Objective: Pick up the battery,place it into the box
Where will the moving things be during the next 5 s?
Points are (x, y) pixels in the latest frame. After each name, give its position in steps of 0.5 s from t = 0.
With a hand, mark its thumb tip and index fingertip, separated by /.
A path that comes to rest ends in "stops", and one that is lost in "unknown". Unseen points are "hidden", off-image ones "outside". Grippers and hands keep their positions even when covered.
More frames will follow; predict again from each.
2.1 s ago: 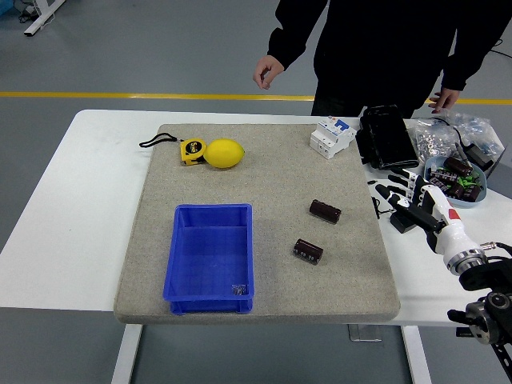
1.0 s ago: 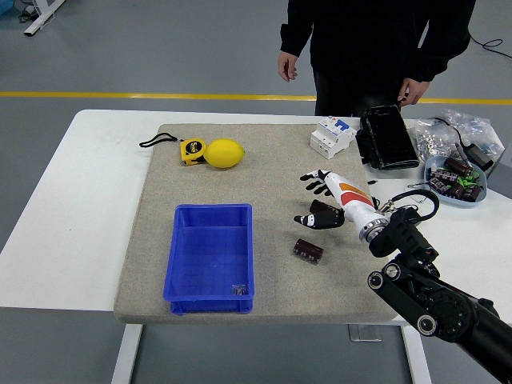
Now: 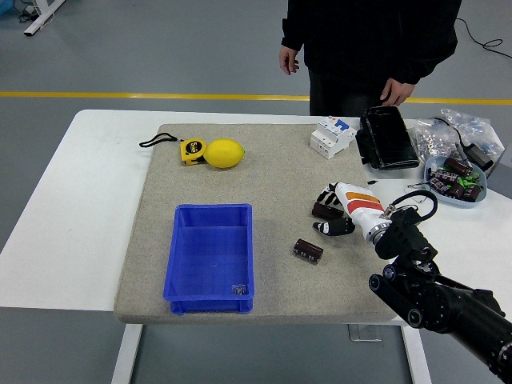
dark brown cylindrical battery: (327, 212) (328, 214) (322, 210) (299, 190) (247, 199) (220, 227) (218, 236) stops
white and black robot hand: (314, 225)/(317, 201) (320, 223)/(324, 207) (315, 219)/(318, 202) (292, 200)/(294, 182) (244, 210)/(239, 191) (229, 235)/(213, 186) (252, 241)/(237, 179) (286, 238)/(282, 186) (293, 264)/(291, 217) (293, 273)/(295, 232) (297, 267)/(304, 241)

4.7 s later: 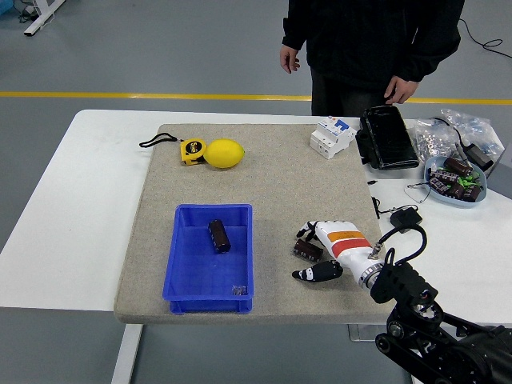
dark brown cylindrical battery: (219, 236) (219, 236) (219, 236) (219, 236) (219, 236) (224, 236) (224, 237) (224, 237) (225, 236) (227, 236) (254, 224)
dark brown cylindrical battery: (308, 251) (308, 251) (308, 247) (304, 238) (259, 217) (221, 244) (208, 263) (213, 260) (212, 260) (212, 258) (261, 235)
white and black robot hand: (293, 274)/(297, 236) (299, 262)/(310, 244) (300, 258)/(309, 239) (297, 249)/(306, 230) (252, 230)/(258, 206) (212, 232)/(212, 208) (202, 221)/(200, 189) (269, 186)/(275, 154) (347, 162)/(336, 152) (380, 159)/(355, 163) (381, 162)/(356, 167)
human hand on the left: (294, 70)/(290, 74) (294, 72)/(290, 75) (296, 73)/(292, 77) (297, 75)/(293, 78) (295, 75)/(291, 78) (312, 82)/(308, 86) (322, 87)/(318, 91) (270, 89)/(264, 95) (233, 194)/(215, 204) (224, 258)/(201, 270) (268, 231)/(253, 255)
human hand on the right: (385, 97)/(386, 103) (390, 95)/(393, 102) (394, 96)/(396, 102) (397, 98)/(398, 104) (398, 104)/(399, 110) (411, 113)/(415, 118) (424, 117)/(430, 122) (423, 113)/(423, 117) (405, 89)/(404, 93) outside outside

